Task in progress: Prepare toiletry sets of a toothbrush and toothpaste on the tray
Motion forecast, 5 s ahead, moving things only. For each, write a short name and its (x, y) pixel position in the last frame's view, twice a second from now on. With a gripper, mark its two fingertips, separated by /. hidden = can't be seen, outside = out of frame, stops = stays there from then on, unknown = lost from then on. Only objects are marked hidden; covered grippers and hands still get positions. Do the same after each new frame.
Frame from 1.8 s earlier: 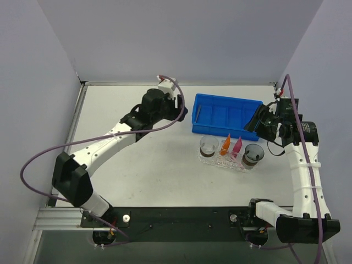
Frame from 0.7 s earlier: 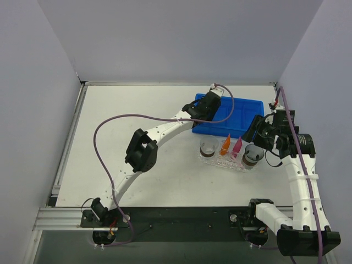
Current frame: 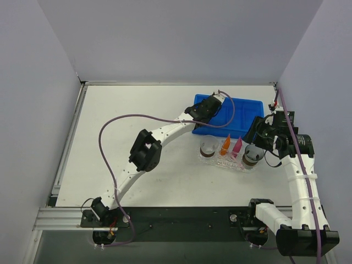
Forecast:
robot's left gripper: (198, 114)/(203, 118) (196, 114)/(200, 118) (197, 116)/(197, 116) (197, 112)/(198, 113) (200, 88)/(206, 92) (125, 107)/(136, 106) (122, 111)/(134, 110) (122, 114)/(134, 113) stops
robot's right gripper: (244, 139)/(256, 143) (246, 139)/(258, 143) (247, 139)/(259, 143) (247, 138)/(260, 143) (246, 128)/(258, 133) (216, 109)/(225, 112) (200, 110)/(204, 113) (195, 115)/(199, 117) (194, 118)/(198, 120) stops

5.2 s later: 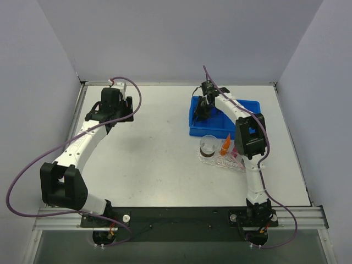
grey toothbrush: (195, 117) (195, 116) (198, 111) (199, 106) (200, 101) (202, 105) (203, 105) (205, 107) (204, 113) (203, 127) (202, 149)
robot's left gripper: (119, 115)/(132, 115) (118, 115)/(131, 115) (118, 114)/(131, 114) (136, 105)/(148, 108) (167, 107)/(178, 110) (187, 118)/(198, 121) (199, 122)/(203, 123) (201, 127)/(201, 127) (189, 125)/(189, 125) (187, 139)/(187, 139) (185, 162)/(185, 162)
robot's right gripper: (193, 119)/(196, 121) (194, 120)/(195, 121) (197, 114)/(198, 115) (197, 107)/(198, 109) (197, 103)/(199, 105) (198, 109)/(199, 111) (198, 111)/(199, 112) (199, 109)/(205, 114) (227, 97)/(232, 103) (224, 105)/(230, 111) (246, 111)/(257, 117)

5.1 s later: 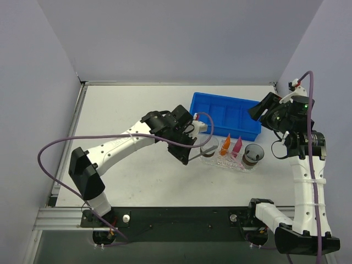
grey toothbrush: (202, 153) (209, 155) (212, 155) (214, 155) (216, 156) (217, 157) (219, 156) (220, 155) (221, 154) (223, 154) (224, 154)
robot's left gripper: (186, 163)/(186, 163) (192, 163)/(192, 163) (195, 162)/(195, 162) (197, 163)/(197, 163) (198, 164)/(198, 164) (199, 165)/(199, 165) (201, 165)/(201, 165) (203, 162)/(203, 162) (204, 162)/(204, 162) (206, 161)/(206, 161) (205, 159)/(209, 162)
robot's right gripper: (250, 110)/(261, 116) (254, 110)/(266, 116) (254, 112)/(266, 118) (252, 114)/(265, 119) (251, 115)/(263, 121) (251, 115)/(264, 121) (250, 117)/(263, 123) (250, 117)/(264, 123) (250, 118)/(264, 124) stops

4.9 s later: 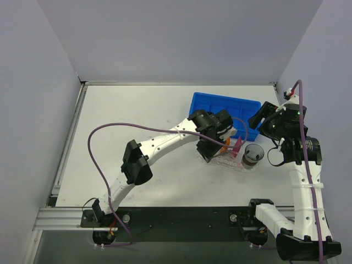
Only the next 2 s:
robot's left gripper: (206, 159)/(208, 162) (204, 155)/(211, 162) (201, 147)/(211, 156) (173, 129)/(186, 132) (124, 117)/(143, 113)
robot's right gripper: (250, 120)/(263, 126) (250, 120)/(264, 126) (251, 119)/(267, 126) (260, 119)/(278, 126) (269, 122)/(288, 129)

